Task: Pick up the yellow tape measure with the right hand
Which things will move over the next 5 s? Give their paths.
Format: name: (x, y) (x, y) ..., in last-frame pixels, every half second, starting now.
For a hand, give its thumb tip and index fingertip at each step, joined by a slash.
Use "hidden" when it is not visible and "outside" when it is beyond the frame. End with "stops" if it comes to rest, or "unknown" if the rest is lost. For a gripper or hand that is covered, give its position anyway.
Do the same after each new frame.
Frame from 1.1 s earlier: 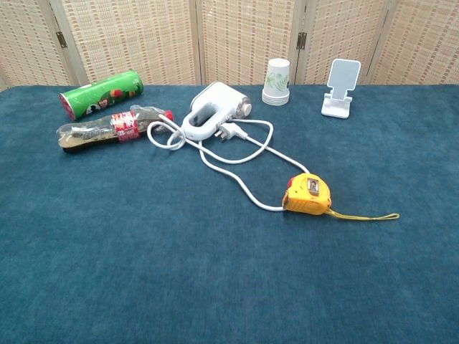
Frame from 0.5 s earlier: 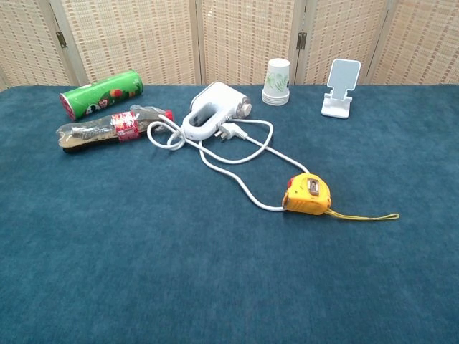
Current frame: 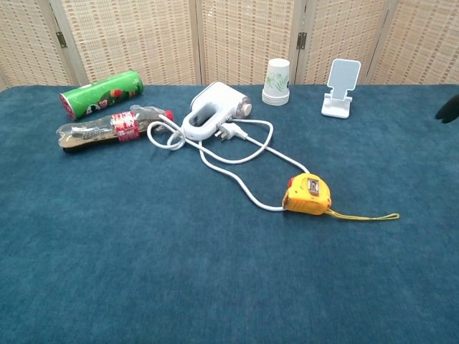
yellow tape measure: (308, 194) (308, 194) (308, 194) (307, 190) (303, 177) (271, 127) (235, 115) (219, 115) (212, 118) (209, 124) (213, 125)
left robot hand: outside outside outside outside outside (52, 98)/(66, 41) (136, 108)/(141, 51) (178, 113)/(179, 58) (196, 122)/(196, 69) (201, 126)/(200, 74) (197, 127)/(194, 76)
right robot hand: (458, 179)/(437, 117) (366, 196)/(333, 143) (324, 208)/(293, 161) (318, 209)/(291, 167) (312, 197)/(290, 160) (282, 146)/(257, 109) (244, 134)/(227, 96) (225, 132)/(214, 95) (217, 135)/(207, 98) (214, 141)/(203, 103) (217, 143)/(207, 105)

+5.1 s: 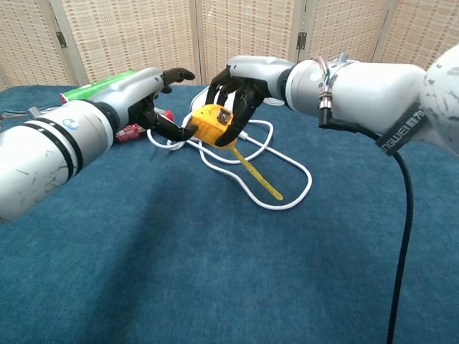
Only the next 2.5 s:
yellow tape measure: (214, 125) (216, 128) (219, 129) (223, 127) (241, 123) (291, 122)
left robot hand: (196, 128)/(193, 77) (187, 123)/(183, 76) (180, 116)/(184, 95) (177, 110)/(180, 105) (154, 105)/(155, 98) (111, 96)/(112, 87)
right robot hand: (218, 143)/(208, 105) (221, 146)/(211, 109) (224, 146)/(214, 110) (230, 145)/(219, 108) (248, 140)/(236, 105) (300, 139)/(283, 103)

